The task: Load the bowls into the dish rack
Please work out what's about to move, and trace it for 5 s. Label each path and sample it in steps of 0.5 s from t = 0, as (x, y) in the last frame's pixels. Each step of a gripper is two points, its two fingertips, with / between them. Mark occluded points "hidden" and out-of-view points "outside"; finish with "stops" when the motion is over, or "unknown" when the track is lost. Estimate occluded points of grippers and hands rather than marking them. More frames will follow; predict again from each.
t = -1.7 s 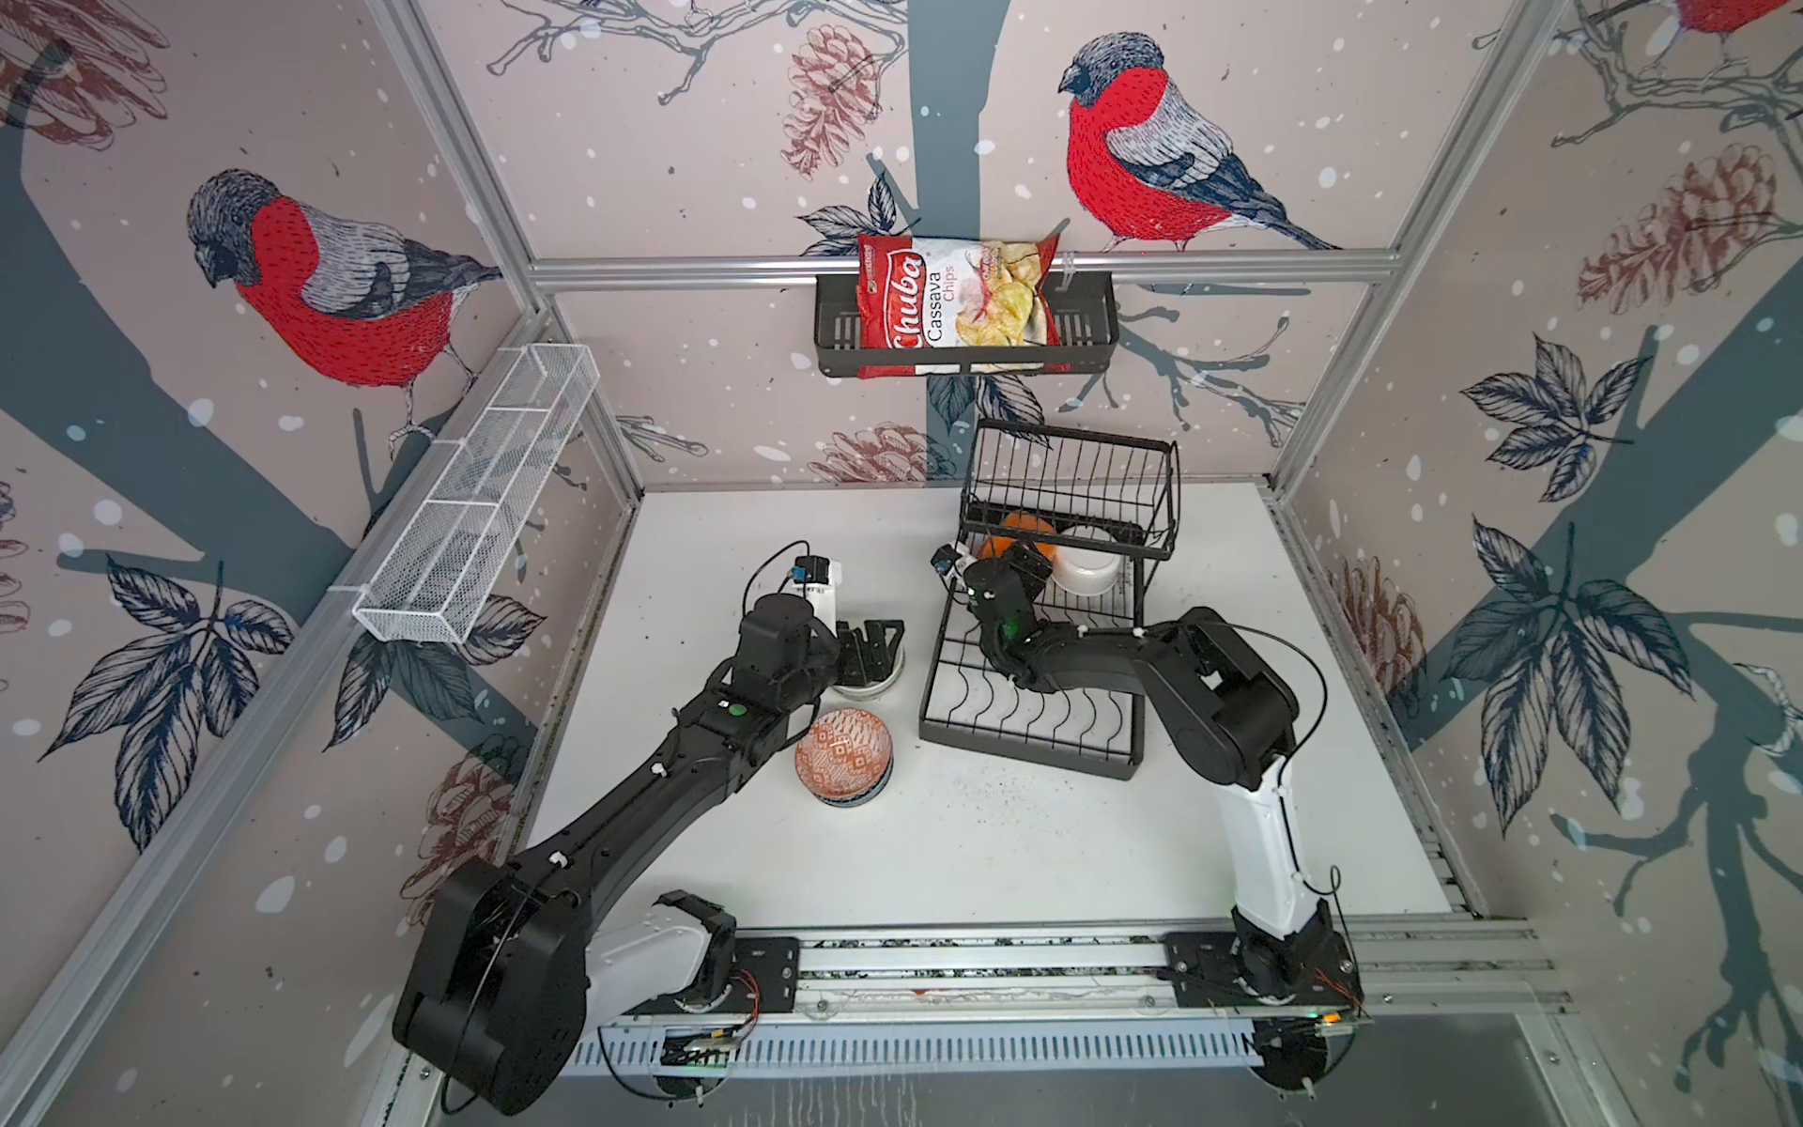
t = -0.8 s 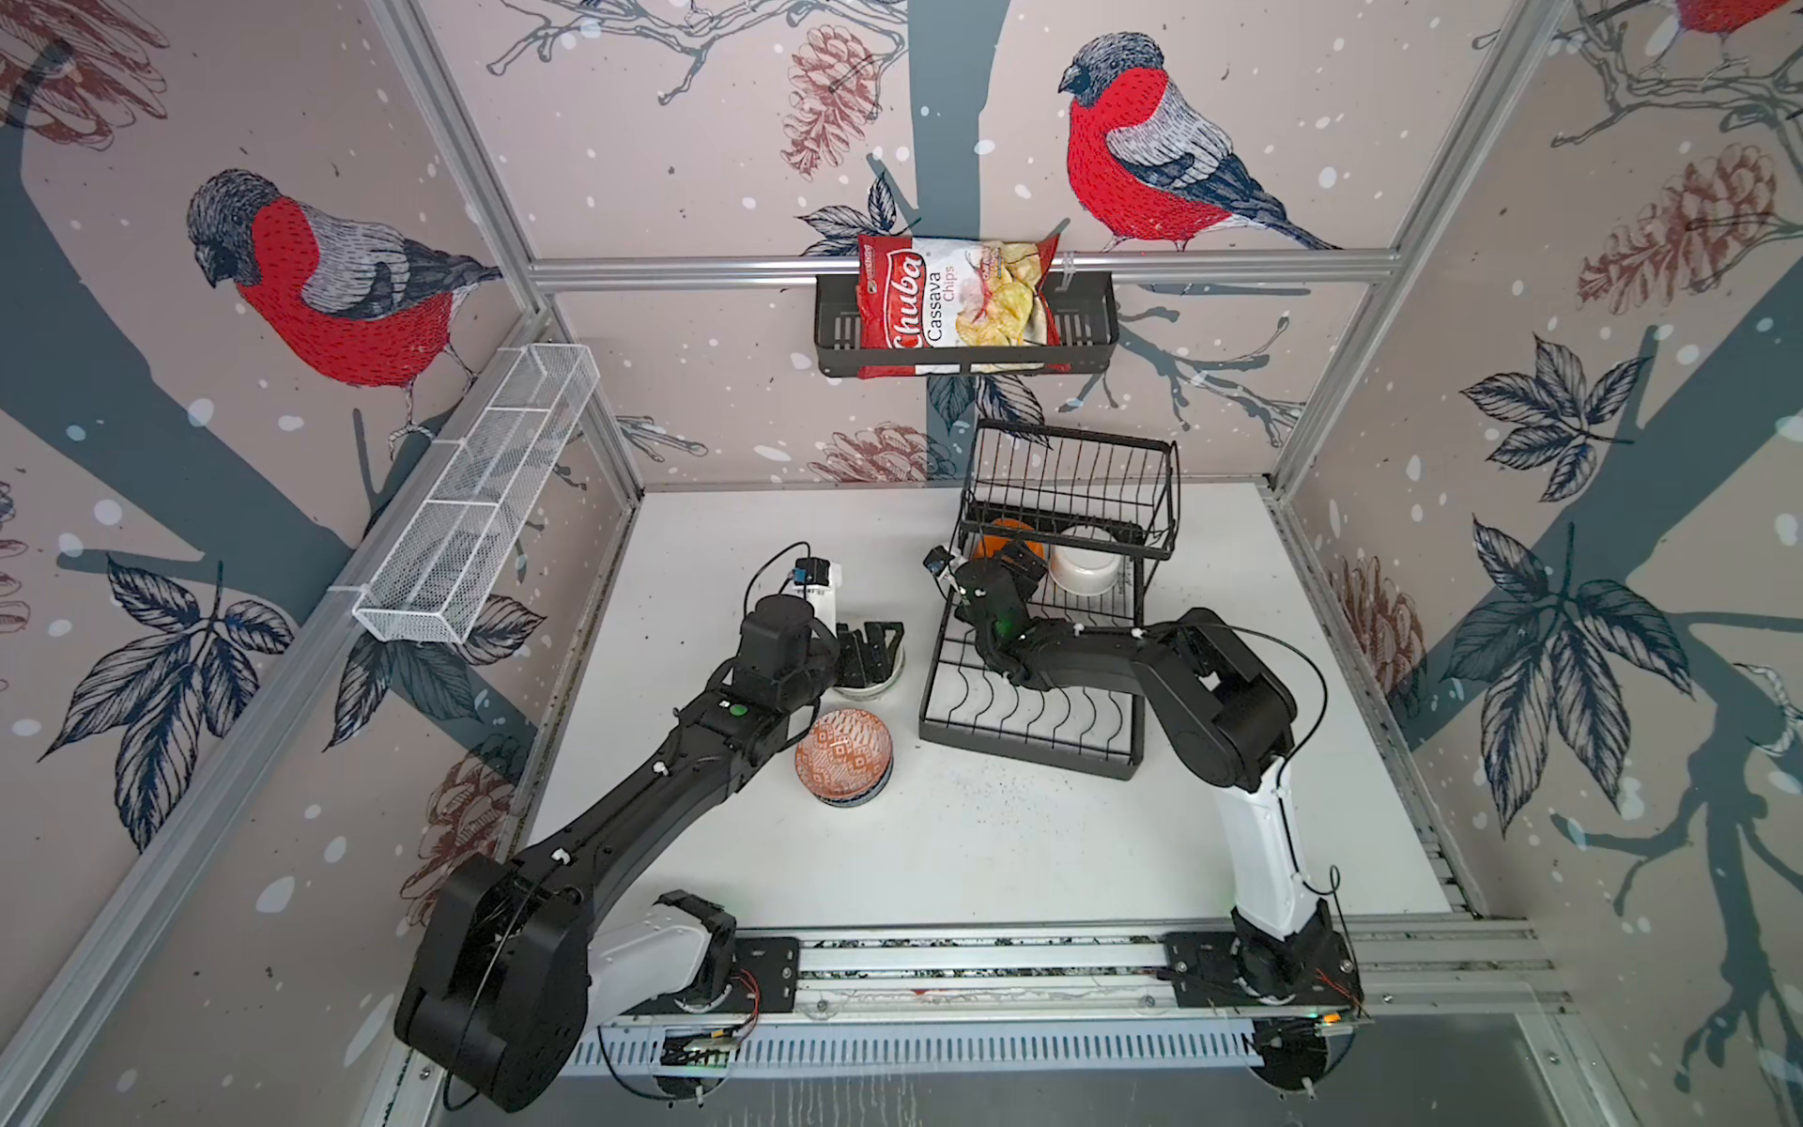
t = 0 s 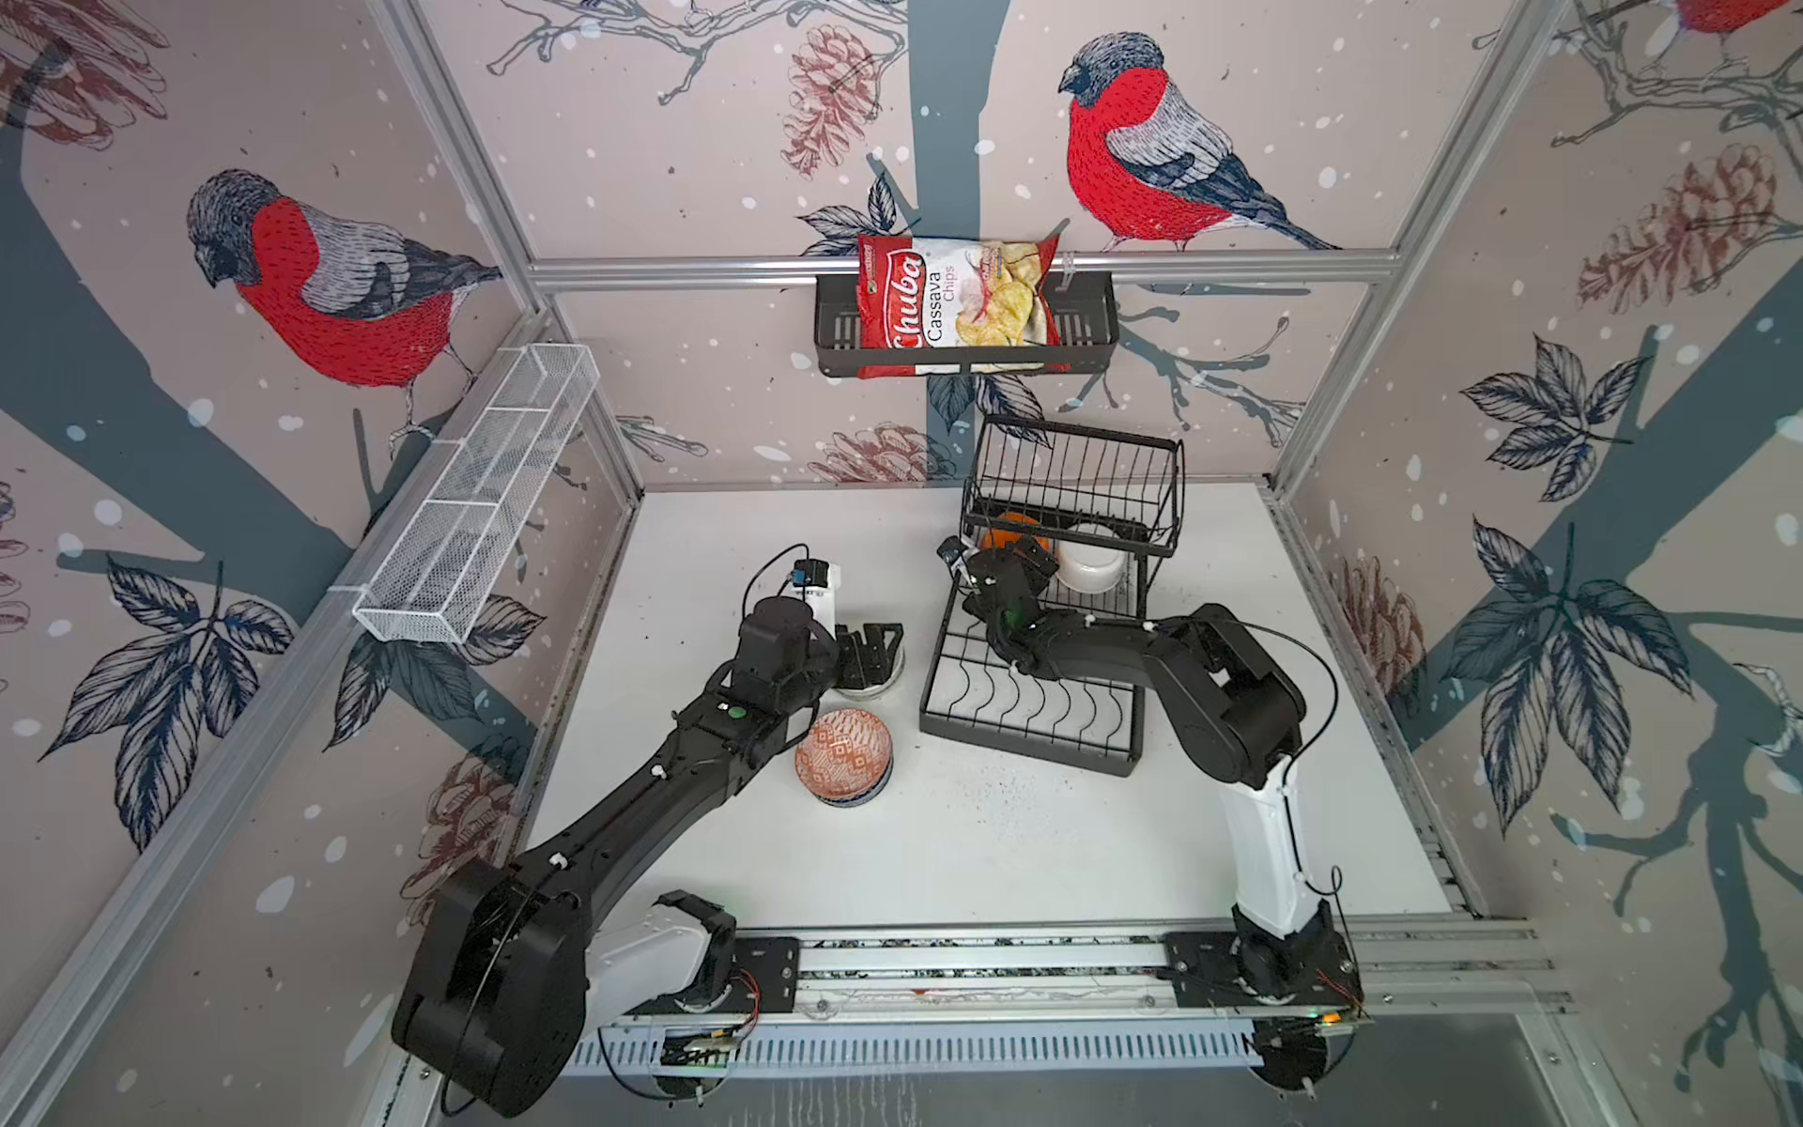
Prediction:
robot's left gripper: (849, 629)/(900, 629) (847, 628)/(899, 628) (841, 633)/(893, 631) (831, 636)/(885, 630) (808, 669)/(864, 656) (778, 728)/(827, 711) (779, 754)/(815, 742) (798, 756)/(814, 750) stops
robot's right gripper: (991, 582)/(1029, 539) (976, 590)/(1020, 548) (966, 608)/(1016, 566) (967, 615)/(1026, 581) (961, 605)/(1023, 582) (963, 617)/(1024, 595) (964, 626)/(1024, 604) stops

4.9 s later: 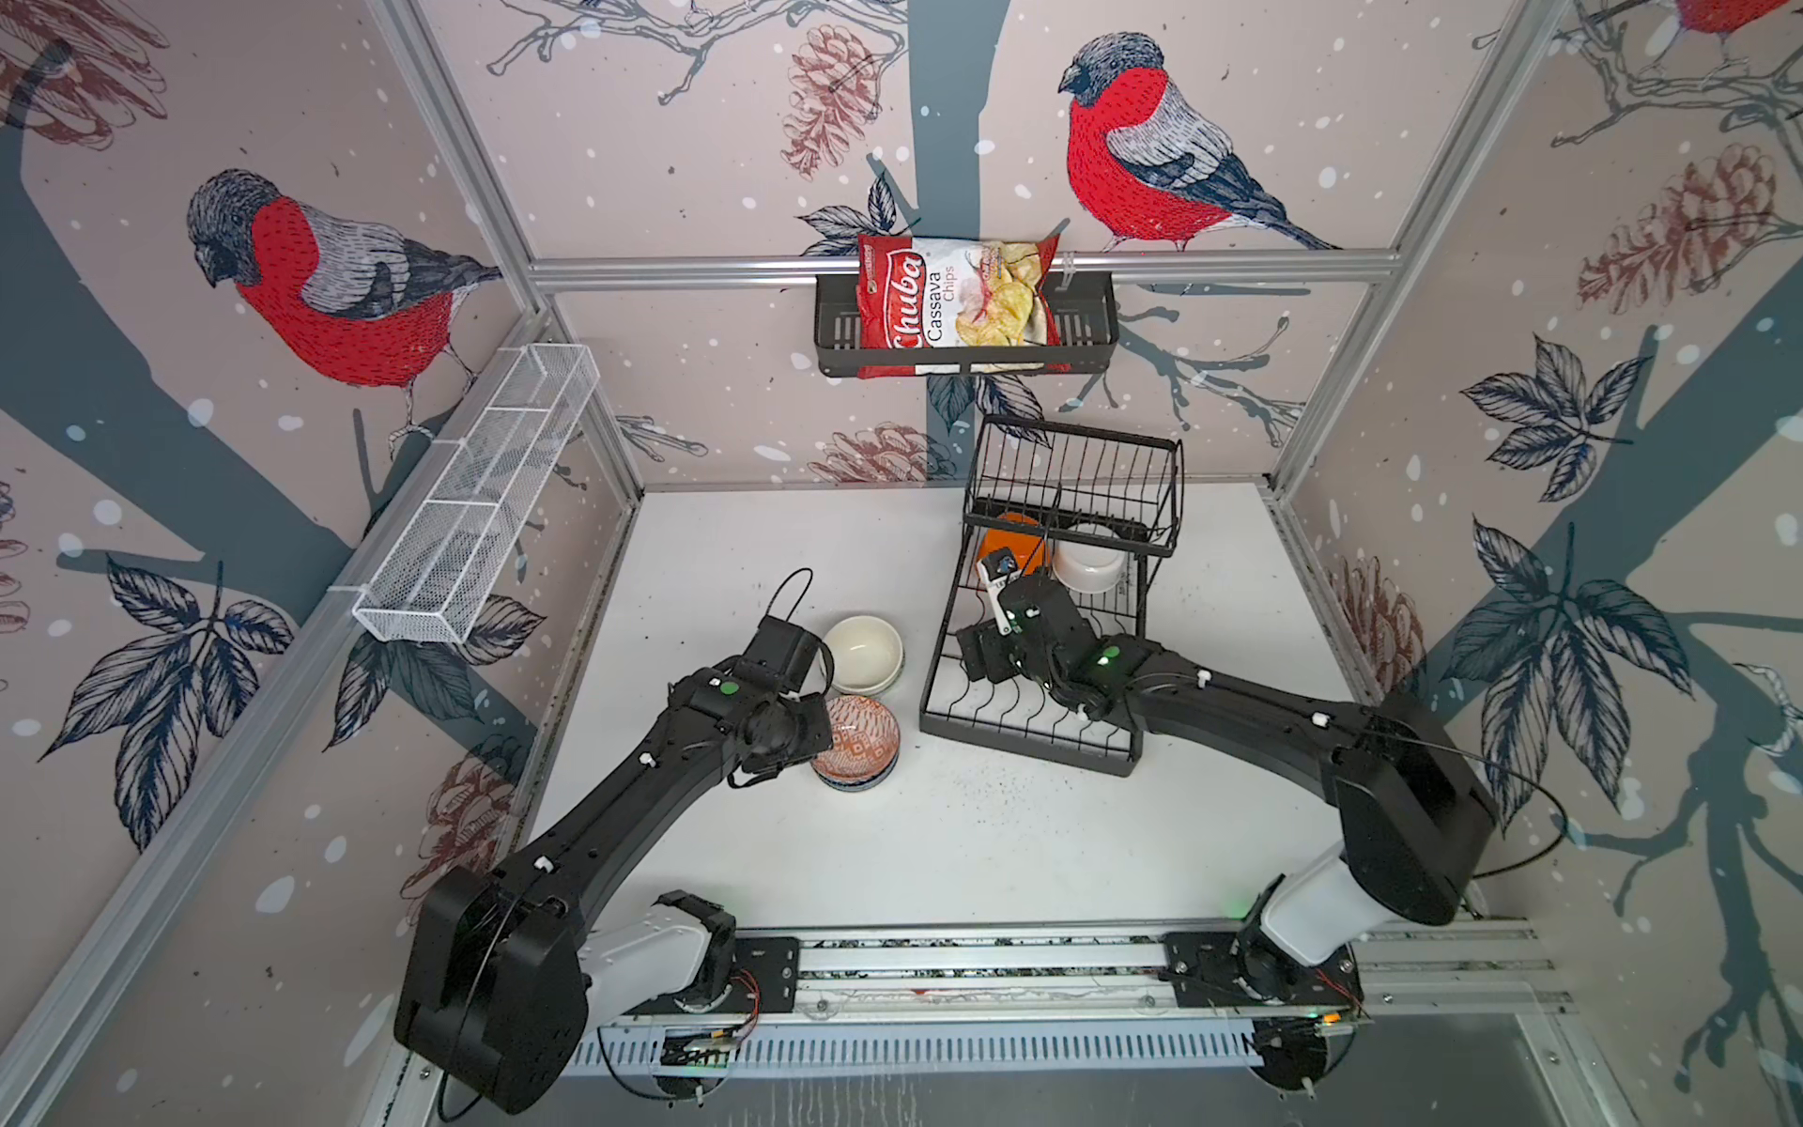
red patterned bowl: (854, 738) (854, 735) (859, 720) (896, 675) (936, 629) (964, 605) (981, 602) (982, 618) stops
robot's left gripper: (806, 744)/(812, 742) (807, 741)/(810, 740) (812, 723)/(815, 722) (847, 677)/(850, 676) (896, 634)/(898, 633) (932, 600)/(934, 600) (947, 607)/(949, 607) (946, 621)/(949, 621) stops
robot's right gripper: (958, 636)/(1016, 613) (959, 637)/(1016, 613) (956, 633)/(1013, 609) (976, 608)/(1030, 591) (994, 605)/(1042, 591) (1017, 609)/(1058, 596) (1023, 601)/(1065, 593) (1014, 612)/(1058, 608) (1015, 618)/(1048, 615) (1008, 627)/(1034, 624) (1013, 630)/(1030, 628)

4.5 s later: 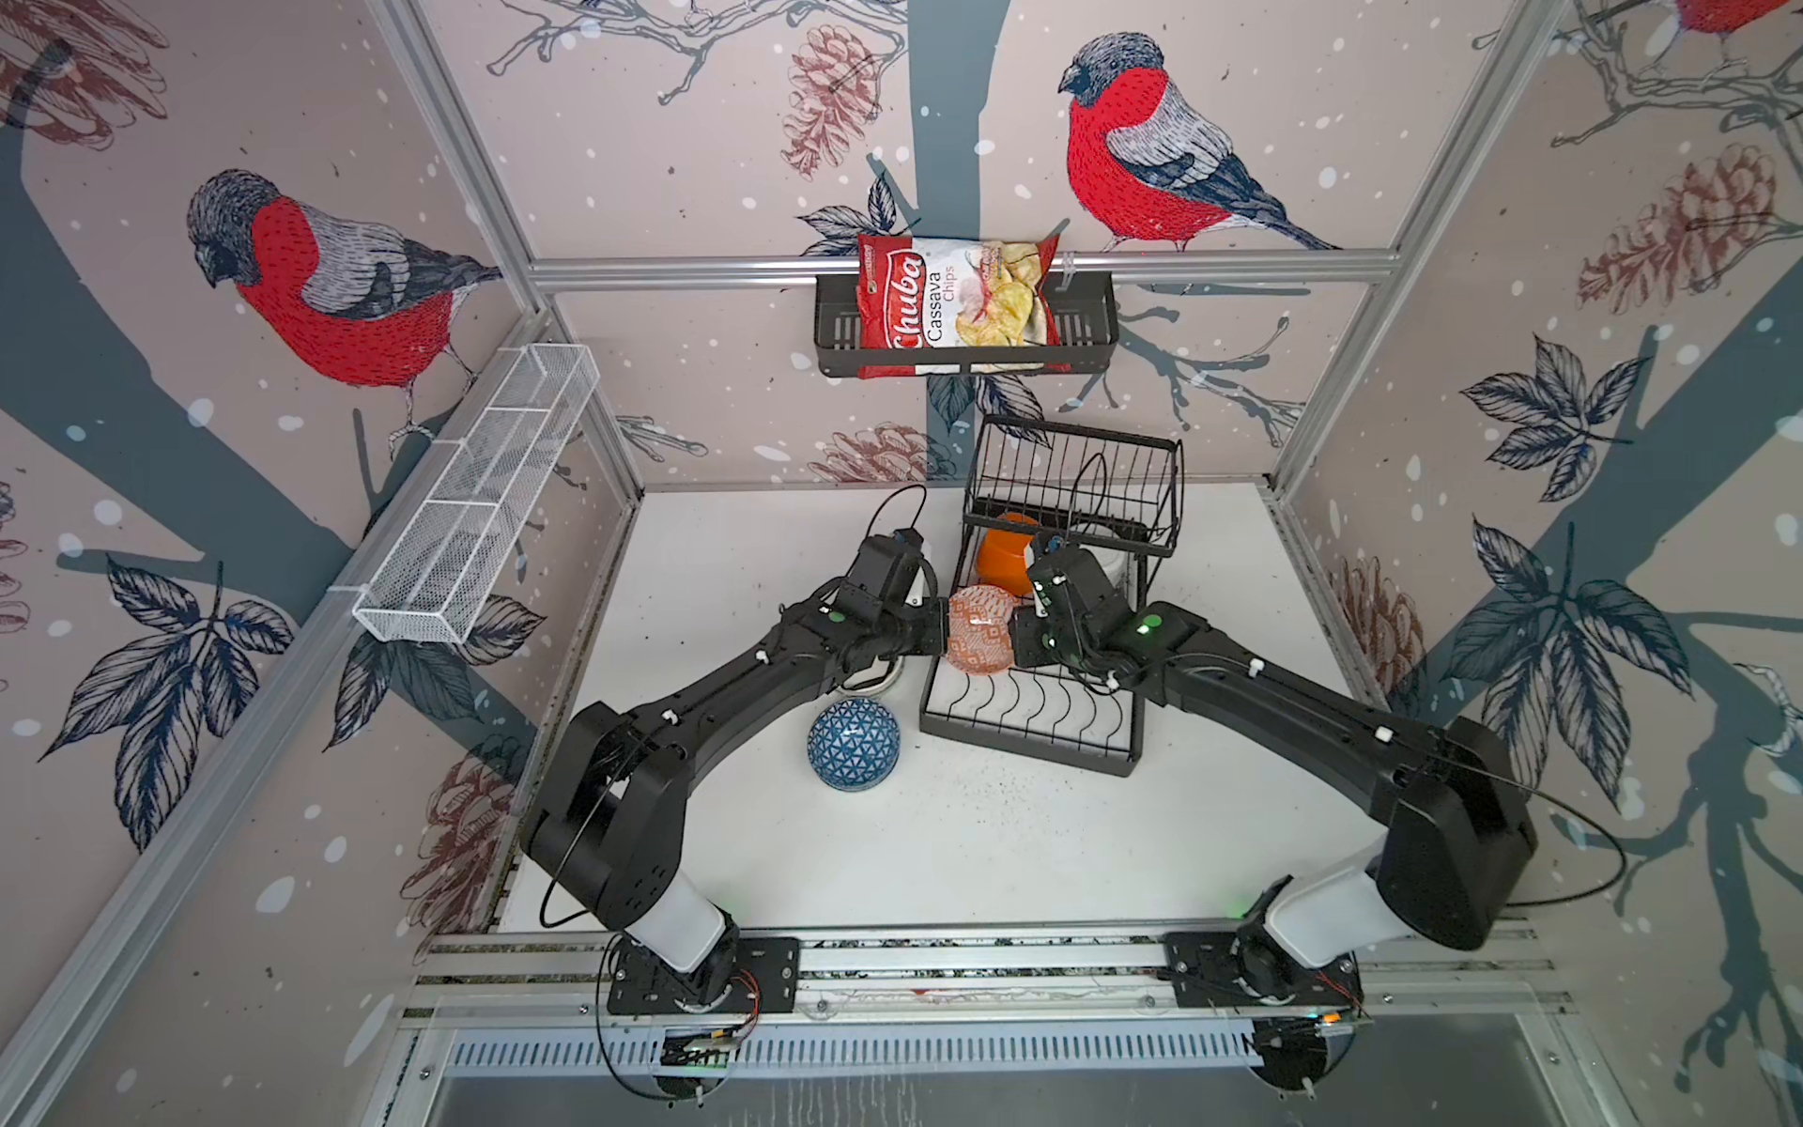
red patterned bowl: (983, 628) (980, 631) (980, 634) (994, 634) (1028, 630) (1053, 623) (1061, 625) (1087, 623) (1104, 620) stops
black wire dish rack: (1051, 594) (1051, 594) (1051, 594) (1051, 594) (1051, 594) (1056, 596) (1073, 599) (1092, 600) stops
robot's left gripper: (944, 624)/(947, 624) (943, 627)/(946, 627) (943, 631)/(946, 631) (928, 624)/(968, 623) (926, 634)/(970, 633) (930, 666)/(973, 664) (957, 685)/(1001, 687) (980, 697)/(1023, 701) (976, 676)/(1025, 684) (923, 657)/(972, 658) (888, 651)/(938, 649)
robot's right gripper: (1008, 628)/(1034, 625) (1014, 630)/(1029, 628) (1018, 630)/(1021, 630) (1034, 629)/(1038, 629) (1085, 624)/(1090, 624) (1101, 619)/(1105, 620) (1105, 624)/(1110, 624) (1138, 630)/(1142, 630) (1161, 631)/(1165, 631) stops

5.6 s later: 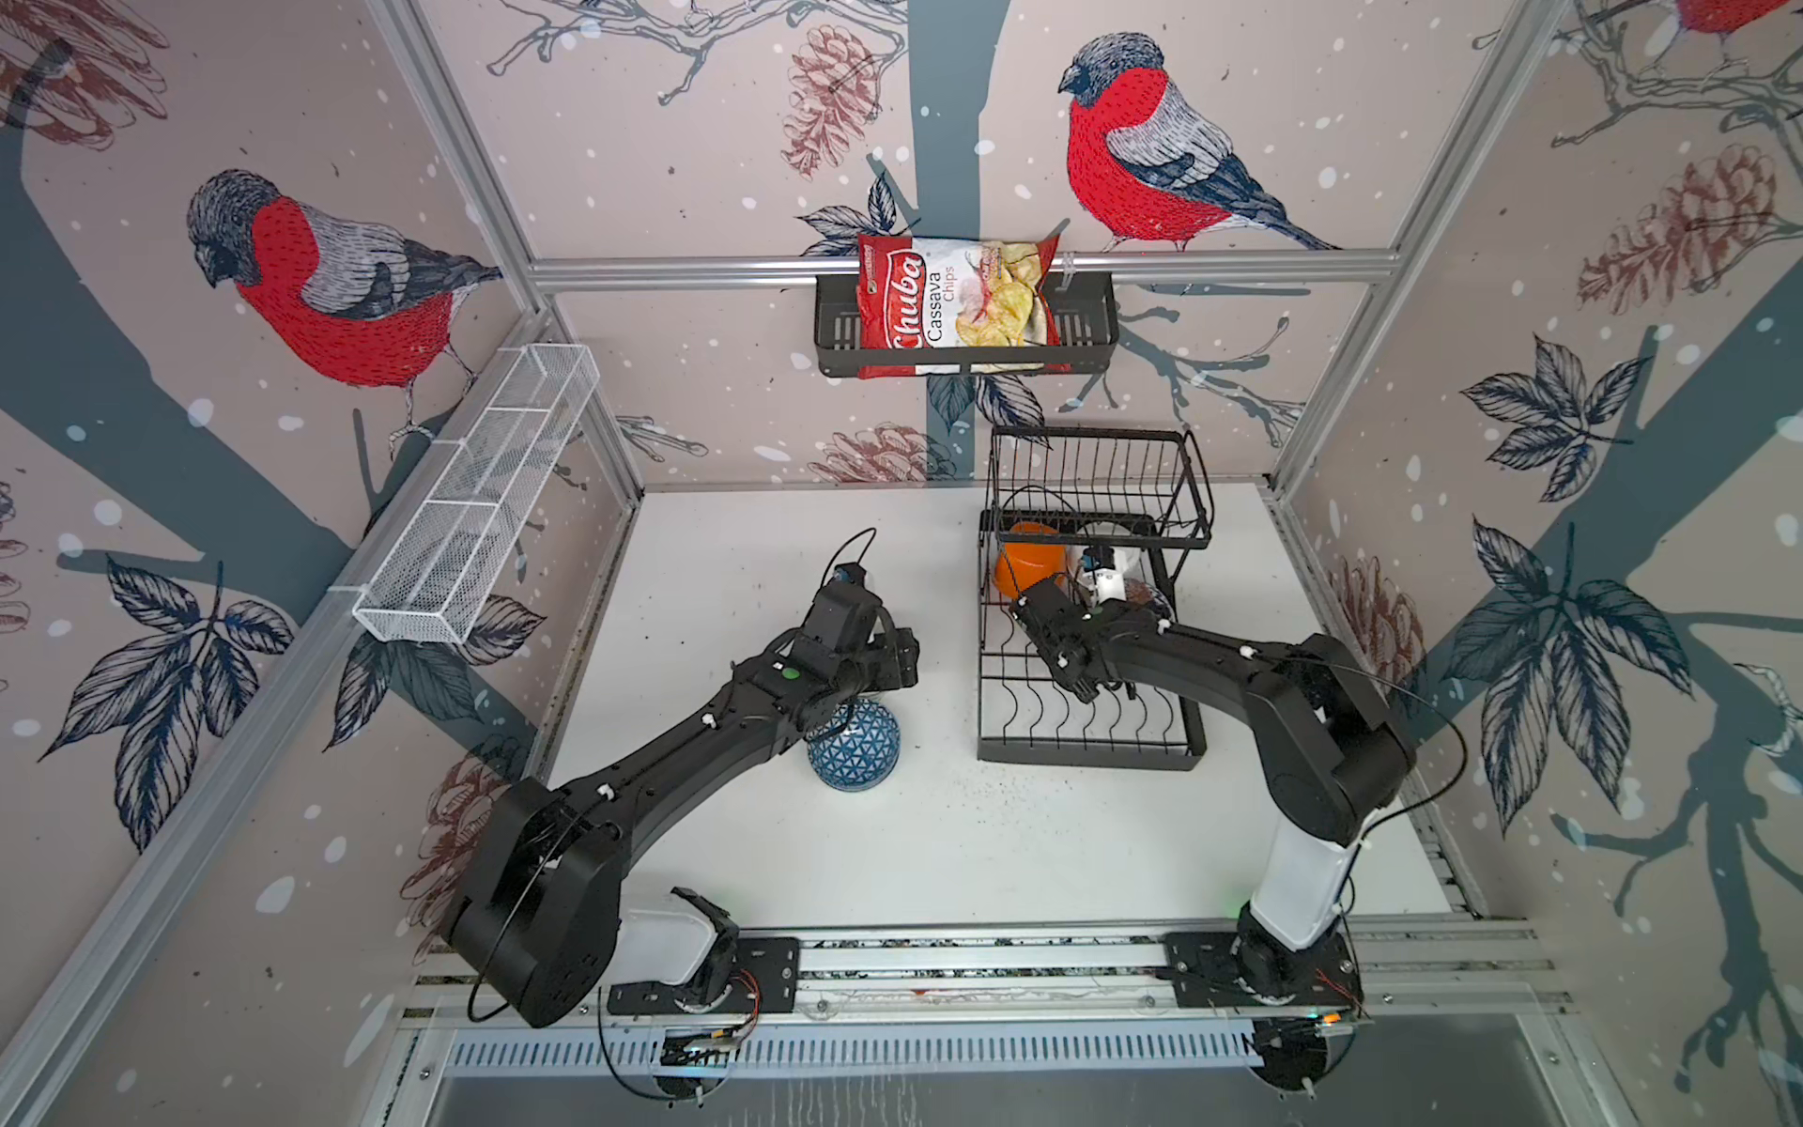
robot's left gripper: (865, 652)/(917, 647) (860, 657)/(911, 652) (859, 658)/(910, 653) (859, 659)/(910, 653) (857, 660)/(908, 655) (855, 662)/(906, 657) (854, 663)/(905, 658) (851, 662)/(902, 657) (841, 664)/(893, 657) (828, 672)/(881, 664) (812, 703)/(866, 694)
robot's right gripper: (1162, 613)/(1165, 612) (1157, 612)/(1160, 611) (1159, 607)/(1163, 607) (1154, 609)/(1157, 608) (1147, 607)/(1149, 606) (1133, 620)/(1144, 620) (1109, 628)/(1148, 627) (1092, 622)/(1155, 622) (1079, 620)/(1148, 621) (1044, 636)/(1114, 628) (1000, 655)/(1067, 635)

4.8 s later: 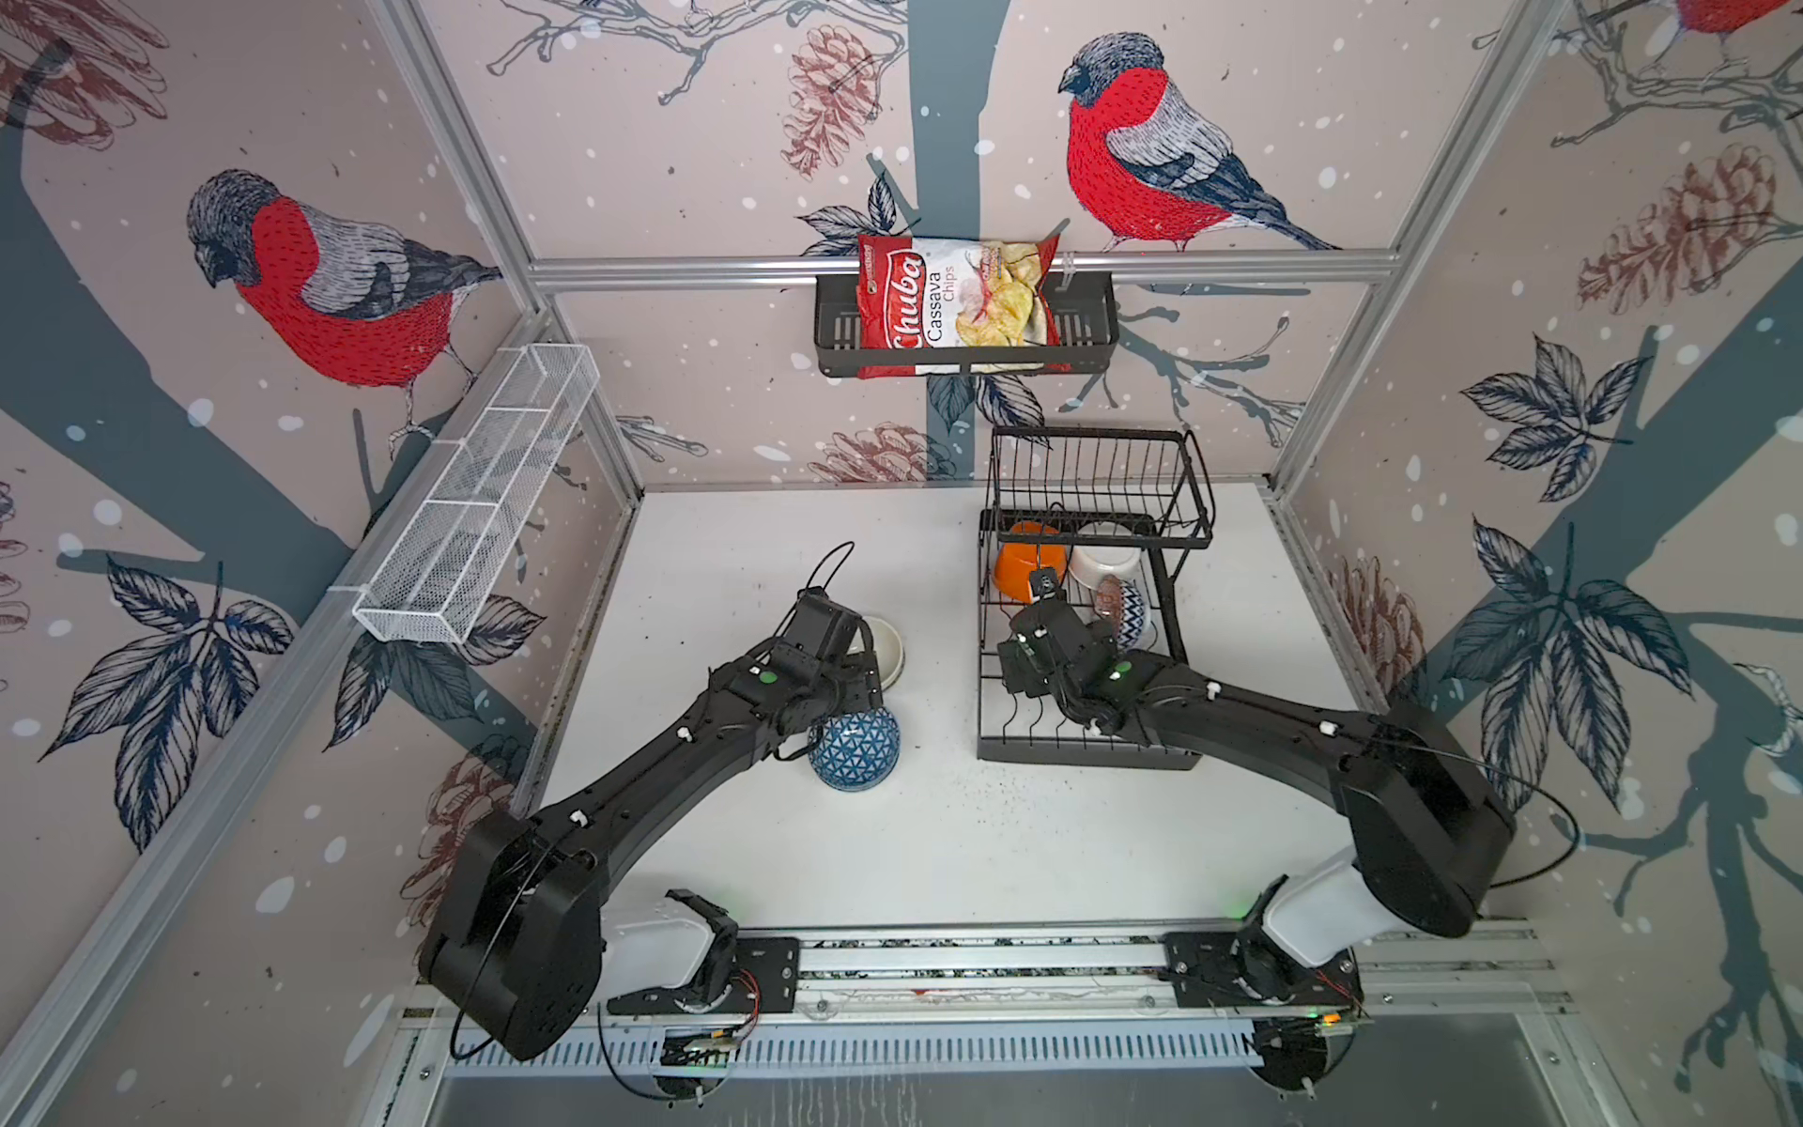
blue patterned bowl: (854, 744) (854, 744) (855, 742) (860, 736) (862, 733) (864, 730) (871, 717) (883, 695) stops
robot's left gripper: (819, 686)/(874, 677) (804, 723)/(853, 714) (810, 740)/(835, 735) (815, 739)/(825, 737) (819, 732)/(822, 731) (819, 730)/(822, 730) (825, 718)/(829, 717) (838, 689)/(842, 689) stops
robot's right gripper: (1013, 649)/(1081, 633) (991, 660)/(1057, 639) (975, 668)/(1040, 644) (971, 673)/(1034, 649) (963, 672)/(1025, 647) (960, 674)/(1021, 648) (949, 666)/(1008, 640) (937, 663)/(988, 638) (915, 671)/(950, 652) (909, 681)/(935, 666) (914, 672)/(919, 669)

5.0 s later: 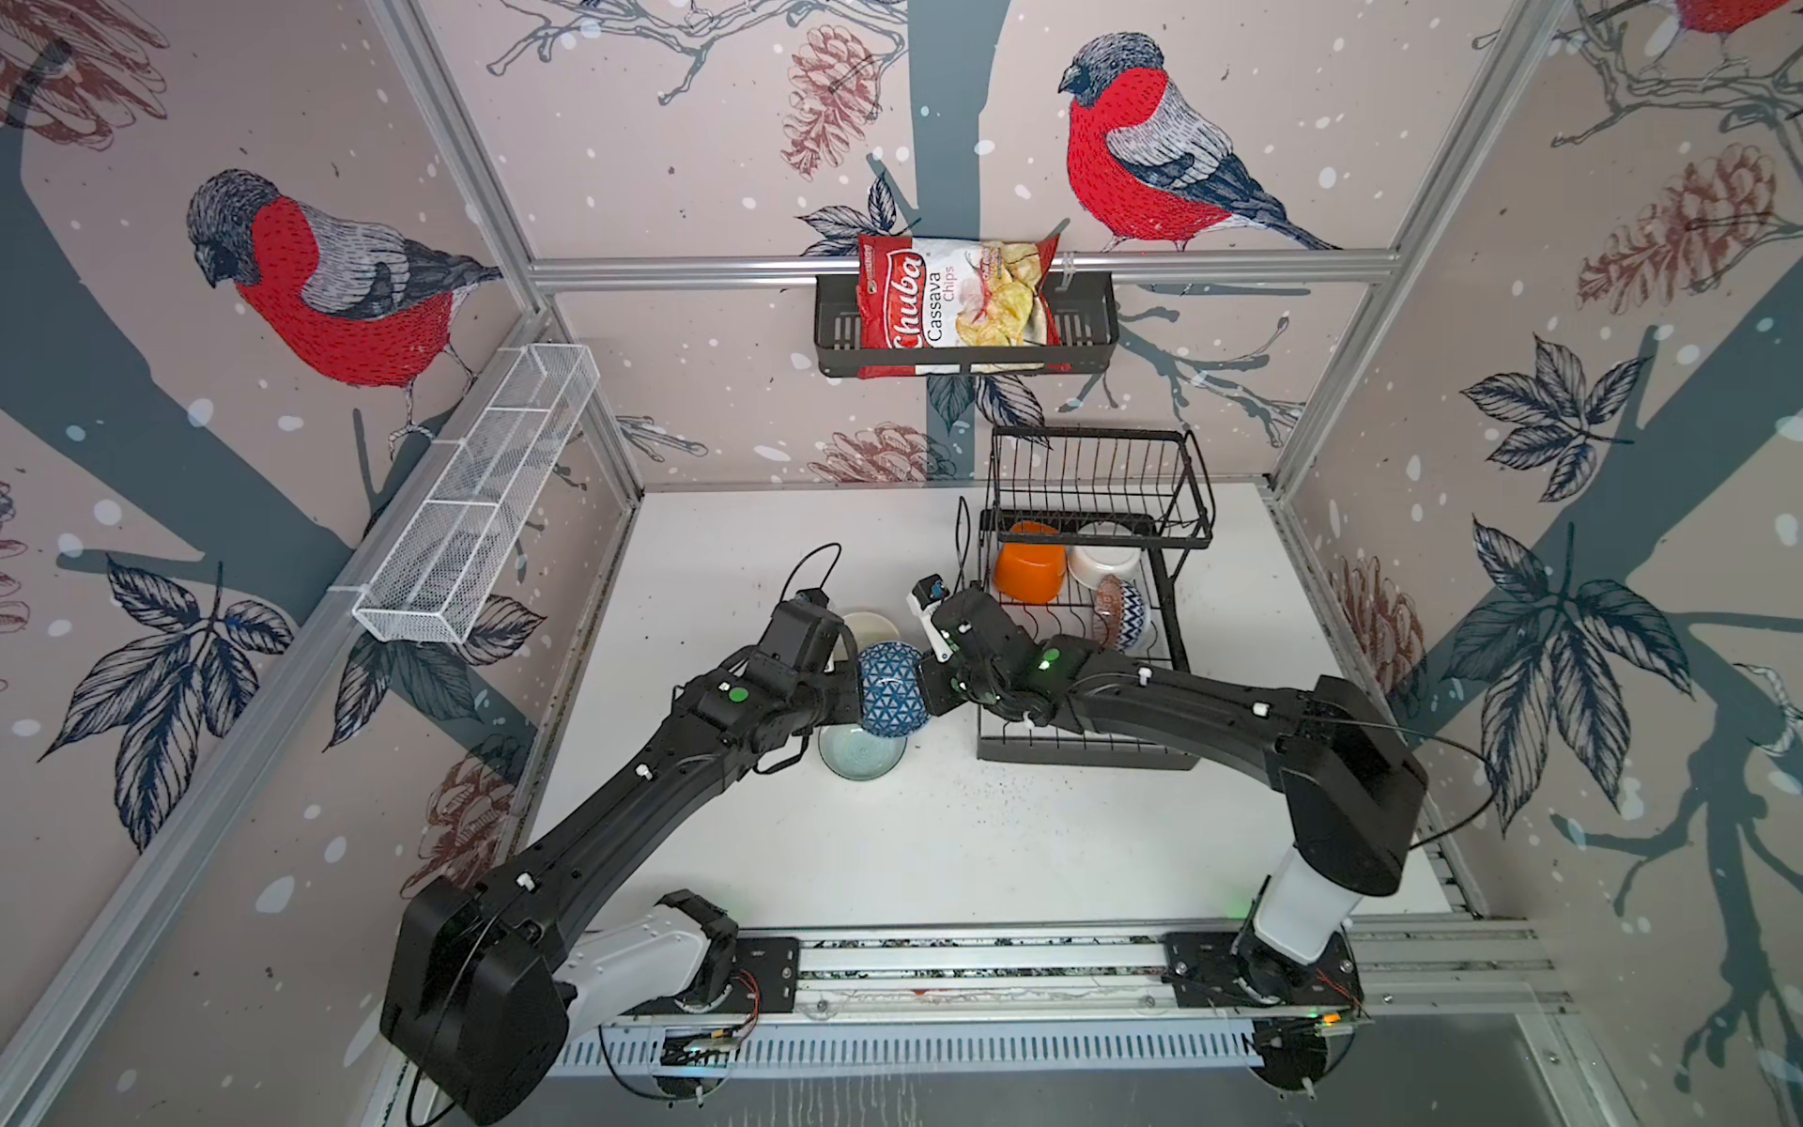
blue patterned bowl: (890, 687) (899, 682) (946, 658) (1020, 640) (1056, 645) (1065, 642) (1065, 634) (1060, 625) (1056, 614) stops
robot's left gripper: (846, 686)/(849, 685) (820, 680)/(880, 674) (832, 659)/(891, 655) (866, 654)/(923, 655) (896, 650)/(952, 653) (896, 650)/(952, 653) (889, 648)/(945, 651) (878, 652)/(934, 653) stops
robot's right gripper: (915, 671)/(919, 669) (928, 663)/(932, 661) (977, 640)/(982, 638) (1065, 629)/(1070, 628) (1100, 633)/(1105, 633) (1110, 623)/(1115, 623) (1108, 612)/(1112, 611) (1107, 607)/(1112, 606) stops

